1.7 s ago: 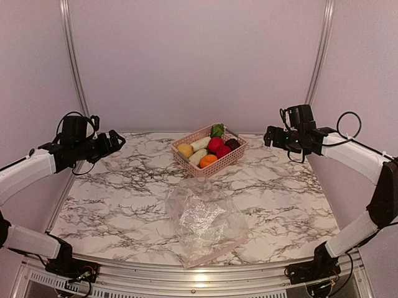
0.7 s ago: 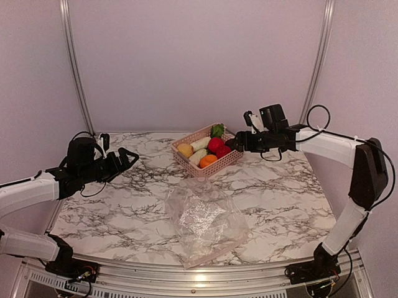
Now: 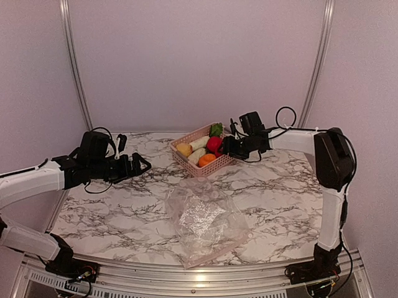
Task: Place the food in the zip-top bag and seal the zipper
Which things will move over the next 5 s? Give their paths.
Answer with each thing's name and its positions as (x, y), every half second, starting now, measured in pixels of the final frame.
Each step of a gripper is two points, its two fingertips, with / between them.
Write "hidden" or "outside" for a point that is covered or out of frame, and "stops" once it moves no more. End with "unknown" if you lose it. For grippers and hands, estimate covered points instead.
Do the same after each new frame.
pink plastic basket: (207, 150) (197, 150) (179, 154) (158, 162) (152, 166) (152, 166) (148, 169) (137, 178) (133, 185) stops
clear zip-top bag: (205, 221) (205, 221) (205, 221) (205, 221) (205, 221) (205, 221) (205, 222) (201, 225) (197, 227) (209, 218) (236, 198)
dark red apple: (222, 151) (214, 148) (196, 150) (176, 157) (169, 161) (169, 161) (165, 162) (155, 170) (151, 177) stops
bright red tomato: (214, 144) (205, 142) (186, 145) (164, 153) (157, 156) (157, 156) (151, 159) (139, 166) (136, 173) stops
orange fruit: (207, 161) (202, 159) (187, 163) (168, 172) (162, 176) (162, 176) (159, 178) (151, 187) (146, 196) stops
yellow potato: (183, 150) (177, 150) (160, 157) (139, 170) (132, 175) (132, 175) (129, 179) (119, 190) (114, 198) stops
white radish with green leaves: (205, 138) (194, 137) (174, 141) (150, 150) (143, 155) (143, 155) (137, 157) (124, 166) (121, 173) stops
short white vegetable: (197, 156) (190, 155) (174, 160) (154, 171) (148, 175) (148, 175) (145, 178) (135, 188) (130, 195) stops
dark purple vegetable: (230, 144) (220, 140) (201, 141) (179, 146) (172, 150) (172, 150) (166, 151) (154, 158) (151, 165) stops
robot's left gripper: (133, 173)/(151, 166) (136, 165)/(153, 160) (129, 163)/(147, 159) (112, 164)/(128, 158) (114, 167)/(127, 164) (124, 160)/(130, 159) (124, 164)/(125, 163) (109, 177)/(110, 177) (105, 182)/(106, 182) (107, 172)/(115, 172) (108, 137)/(119, 136)
robot's right gripper: (218, 151)/(229, 155) (214, 152)/(221, 156) (201, 152)/(207, 155) (172, 164)/(179, 166) (187, 136)/(200, 140) (207, 178)/(220, 178) (227, 196)/(239, 193) (224, 209)/(238, 202) (212, 217)/(224, 209) (229, 195)/(229, 195) (249, 186)/(259, 188)

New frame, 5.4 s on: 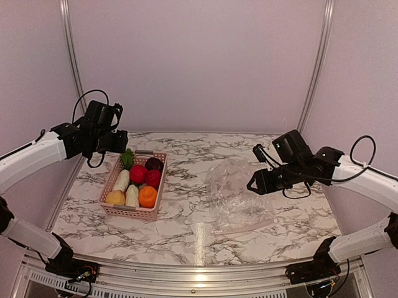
clear zip-top bag: (239, 197) (239, 197) (239, 197) (239, 197) (237, 194) (233, 187) (221, 171) (220, 161) (221, 160) stops
robot's left gripper: (114, 139)/(127, 141) (118, 141)/(130, 144) (116, 142)/(128, 144) (114, 146)/(126, 149) (115, 148)/(128, 148) (130, 150)/(142, 149) (160, 145)/(172, 144) (196, 158)/(206, 158) (200, 155)/(210, 155) (195, 153)/(204, 154) (204, 152)/(204, 152)
robot's right gripper: (248, 186)/(257, 185) (230, 232)/(238, 222) (233, 237)/(239, 224) (235, 232)/(239, 222) (230, 215)/(230, 215) (219, 191)/(219, 191) (214, 165)/(214, 165) (212, 152)/(212, 152) (215, 149)/(215, 149) (214, 149)/(214, 149) (215, 146)/(215, 146)

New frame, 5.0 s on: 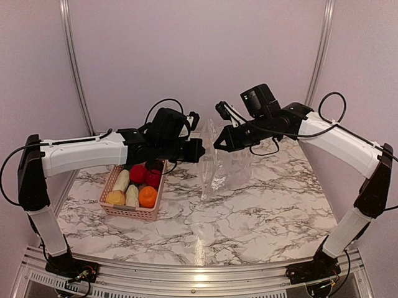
clear zip-top bag: (223, 159) (213, 149) (210, 147) (209, 147) (214, 146) (224, 140) (241, 136) (243, 155) (237, 159) stops
robot's left gripper: (203, 152)/(203, 152) (205, 135)/(205, 135) (206, 134)/(206, 134) (205, 133)/(205, 133) (201, 135)/(201, 135) (197, 136)/(220, 133) (160, 136)/(183, 133) (133, 167)/(156, 167) (141, 168)/(159, 162) (142, 177)/(156, 166) (145, 182)/(159, 171)
robot's right gripper: (216, 145)/(217, 145) (212, 137)/(223, 137) (204, 137)/(217, 136) (215, 134)/(222, 133) (238, 126)/(238, 126) (238, 129)/(238, 129) (265, 108)/(265, 108) (231, 154)/(231, 154) (225, 155)/(225, 155) stops

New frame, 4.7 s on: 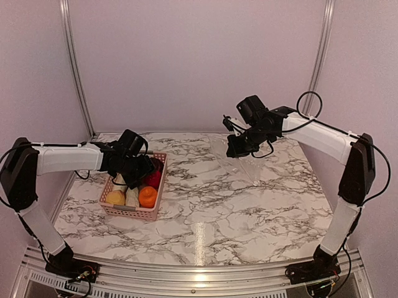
clear zip-top bag: (238, 159) (238, 159) (238, 158) (237, 157) (233, 153) (230, 151) (234, 153) (233, 153) (230, 153) stops
dark red apple: (153, 178) (154, 177) (147, 161) (162, 145) (195, 139) (208, 142) (209, 151) (213, 148) (228, 157) (241, 170) (243, 175)
robot's left gripper: (141, 182)/(155, 171) (149, 182)/(161, 172) (141, 164)/(153, 154) (146, 152)/(157, 144) (191, 141)/(201, 135) (204, 146)/(214, 140) (199, 157)/(211, 151) (199, 156)/(218, 144) (193, 128)/(210, 113) (195, 149)/(207, 142) (209, 146)/(212, 144)
robot's right gripper: (228, 155)/(228, 155) (228, 157)/(228, 157) (228, 154)/(228, 154) (227, 153)/(227, 153) (222, 145)/(222, 145) (220, 144)/(220, 144) (215, 140)/(215, 140) (215, 140)/(215, 140) (223, 140)/(223, 140) (222, 141)/(222, 141) (229, 139)/(233, 139)

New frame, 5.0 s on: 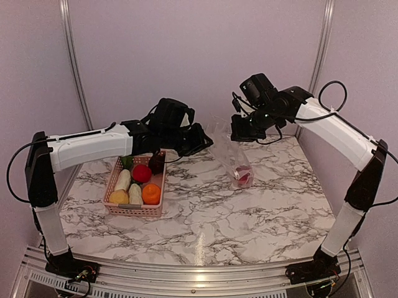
clear zip-top bag: (230, 150) (241, 134) (236, 140) (261, 136) (280, 138) (255, 161) (248, 161) (246, 161) (246, 161) (245, 160) (241, 156)
dark red apple: (243, 176) (240, 163) (240, 164) (247, 162) (294, 151) (273, 167) (267, 169) (265, 169) (264, 169) (263, 169) (258, 169)
robot's left gripper: (210, 145)/(212, 143) (206, 134)/(224, 122) (171, 142)/(192, 135) (149, 149)/(163, 141) (146, 151)/(161, 148) (133, 164)/(150, 163) (127, 175)/(148, 176) (127, 159)/(147, 167) (134, 162)/(151, 170) (135, 166)/(152, 174) (133, 167)/(148, 172)
robot's right gripper: (232, 138)/(233, 138) (266, 111)/(266, 111) (238, 142)/(238, 142) (284, 121)/(284, 121) (271, 126)/(271, 126) (236, 154)/(236, 154) (230, 154)/(230, 154) (230, 154)/(230, 154) (228, 155)/(228, 155) (227, 152)/(227, 152) (226, 147)/(226, 147)

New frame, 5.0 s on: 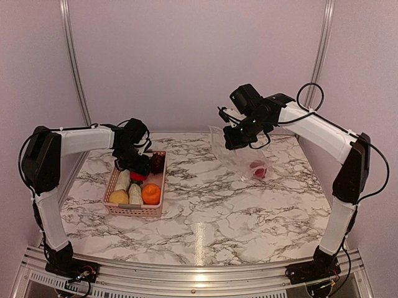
clear zip-top bag: (241, 156) (238, 155) (229, 153) (227, 153) (226, 153) (221, 145) (238, 133) (263, 120) (256, 135) (249, 151) (243, 158)
dark red apple: (258, 169) (256, 169) (246, 168) (243, 168) (241, 170) (234, 171) (241, 162) (262, 148) (263, 158) (263, 168) (262, 173)
bright red tomato: (139, 171) (150, 154) (184, 134) (194, 132) (195, 134) (211, 143) (235, 140) (263, 129) (258, 141) (253, 154) (248, 160)
robot's left gripper: (133, 168)/(148, 173) (144, 154)/(159, 152) (184, 132)/(195, 126) (190, 135)/(201, 126) (189, 136)/(202, 126) (189, 137)/(208, 125) (178, 109)/(196, 97) (153, 133)/(173, 125) (129, 141)/(152, 135) (136, 137)/(155, 137) (136, 153)/(154, 153)
robot's right gripper: (226, 147)/(226, 147) (223, 146)/(223, 146) (215, 141)/(215, 141) (213, 141)/(213, 141) (211, 140)/(211, 140) (213, 129)/(213, 129) (230, 122)/(230, 122) (270, 100)/(270, 100) (238, 144)/(238, 144) (232, 146)/(232, 146) (230, 148)/(230, 148)

